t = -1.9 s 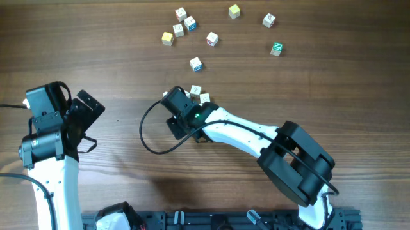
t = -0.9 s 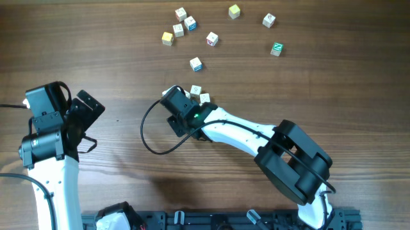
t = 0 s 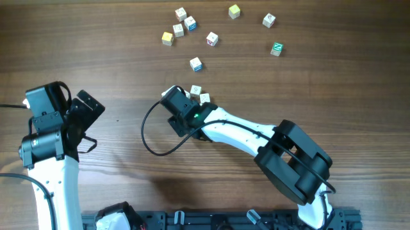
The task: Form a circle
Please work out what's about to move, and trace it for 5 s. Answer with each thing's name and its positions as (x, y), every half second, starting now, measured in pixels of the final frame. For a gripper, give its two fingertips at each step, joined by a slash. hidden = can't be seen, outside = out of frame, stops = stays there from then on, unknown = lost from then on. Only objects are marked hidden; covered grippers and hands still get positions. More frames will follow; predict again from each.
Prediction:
robot's right gripper: (181, 116)/(182, 116) (182, 115)/(182, 115) (180, 119)/(180, 119) (181, 117)/(181, 117) (181, 117)/(181, 117) (182, 116)/(182, 116) (183, 116)/(183, 115) (183, 116)/(183, 115) (184, 115)/(184, 115) (178, 111)/(179, 111) (189, 84)/(189, 84)

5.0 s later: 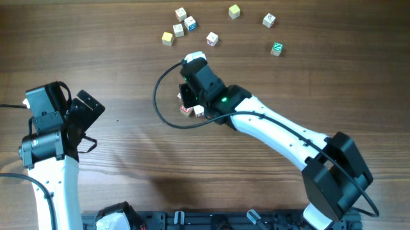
robot's left gripper: (66, 129)/(92, 103) (66, 129)/(92, 103) (66, 129)/(92, 103) (66, 129)/(92, 103) (66, 129)/(92, 103) (66, 129)/(92, 103) (66, 129)/(92, 103) (66, 129)/(92, 103) (66, 129)/(92, 103) (66, 129)/(92, 103) (89, 118)/(118, 102)
robot's right gripper: (189, 84)/(189, 84) (201, 77)/(201, 77) (261, 60)/(270, 61) (305, 66)/(350, 73) (330, 81)/(379, 90) (337, 96)/(383, 101) (322, 108)/(357, 113) (312, 113)/(344, 119) stops

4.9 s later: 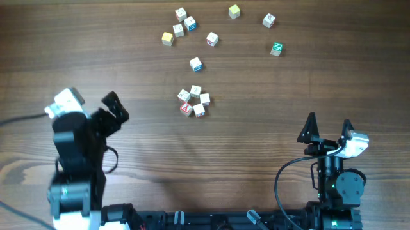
robot's left gripper: (84, 113)/(114, 95) (99, 120)/(129, 112) (103, 121)/(133, 115) (103, 122)/(133, 116) (102, 122)/(132, 116) (104, 125)/(135, 119) stops
robot's right gripper: (312, 113)/(345, 119) (312, 113)/(345, 119) (312, 113)/(345, 119) (312, 113)/(345, 119) (312, 113)/(345, 119) (312, 113)/(345, 119) (312, 113)/(345, 119) (312, 113)/(345, 119) (311, 113)/(344, 119) (304, 115)/(340, 117) (299, 117)/(335, 116)

